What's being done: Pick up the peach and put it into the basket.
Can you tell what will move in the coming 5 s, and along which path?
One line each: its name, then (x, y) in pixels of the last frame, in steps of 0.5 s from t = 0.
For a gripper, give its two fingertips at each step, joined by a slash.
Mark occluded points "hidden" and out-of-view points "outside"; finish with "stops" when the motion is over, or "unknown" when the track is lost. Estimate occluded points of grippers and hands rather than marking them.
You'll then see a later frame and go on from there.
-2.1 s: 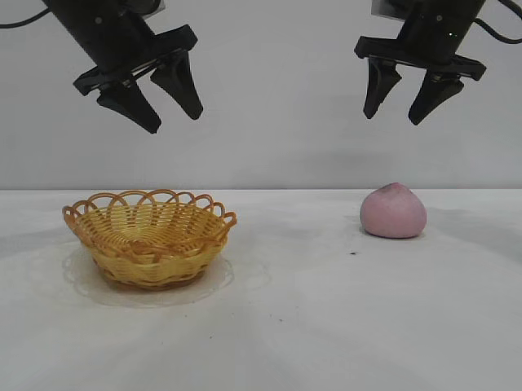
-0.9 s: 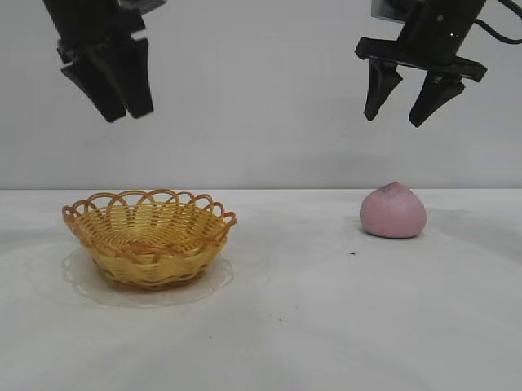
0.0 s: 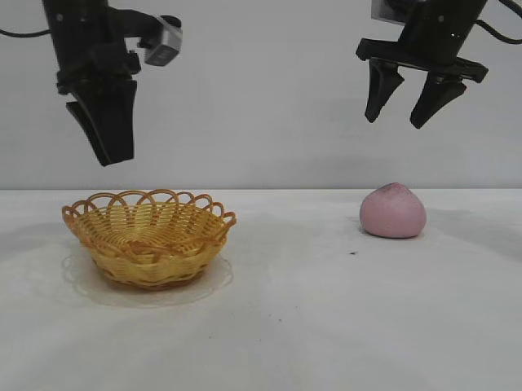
yellow wicker basket: (149, 239) (149, 239) (152, 236) (186, 216) (213, 187) (240, 161) (254, 196) (259, 215) (262, 225) stops
left gripper: (113, 163)/(121, 160) (122, 192)/(130, 193) (128, 217)/(133, 220) (138, 199)/(146, 198) (147, 182)/(155, 176) (157, 168)/(165, 156) (161, 200)/(187, 178) (145, 205)/(201, 169) (100, 165)/(158, 138) (41, 121)/(49, 120) outside

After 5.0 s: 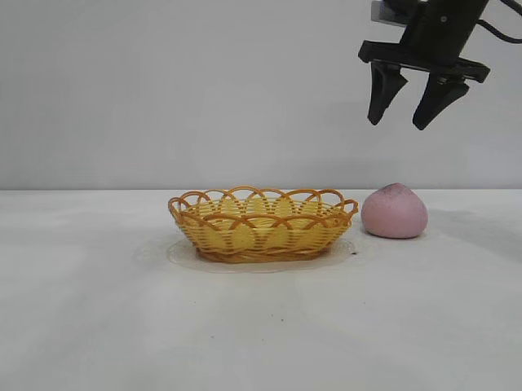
right gripper: (374, 123)/(418, 128) (374, 123)/(419, 128) (375, 125)/(420, 129) (378, 126)/(423, 131) (382, 131)/(428, 136) (389, 132)/(435, 137) (386, 120)/(428, 125) (371, 118)/(408, 122) (374, 134)/(411, 138) (377, 189)/(416, 193) (401, 206)/(417, 200)

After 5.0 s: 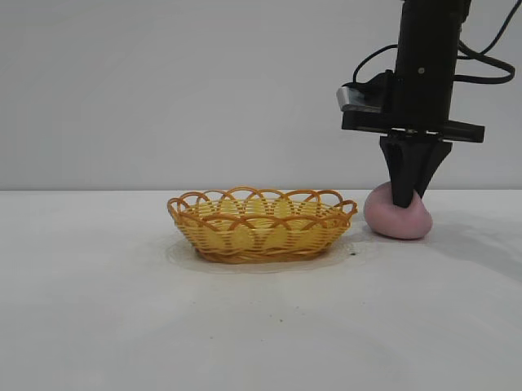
pink peach: (397, 212) (378, 162) (321, 146) (276, 189) (271, 217) (269, 213) stops
right gripper: (401, 206)/(417, 200) (381, 149)/(395, 143) (324, 132)/(338, 126) (276, 171)/(293, 167) (263, 171)/(299, 171) (284, 131)/(322, 133) (375, 106)/(412, 109) (452, 84)/(491, 87) (482, 19)/(520, 22) outside outside

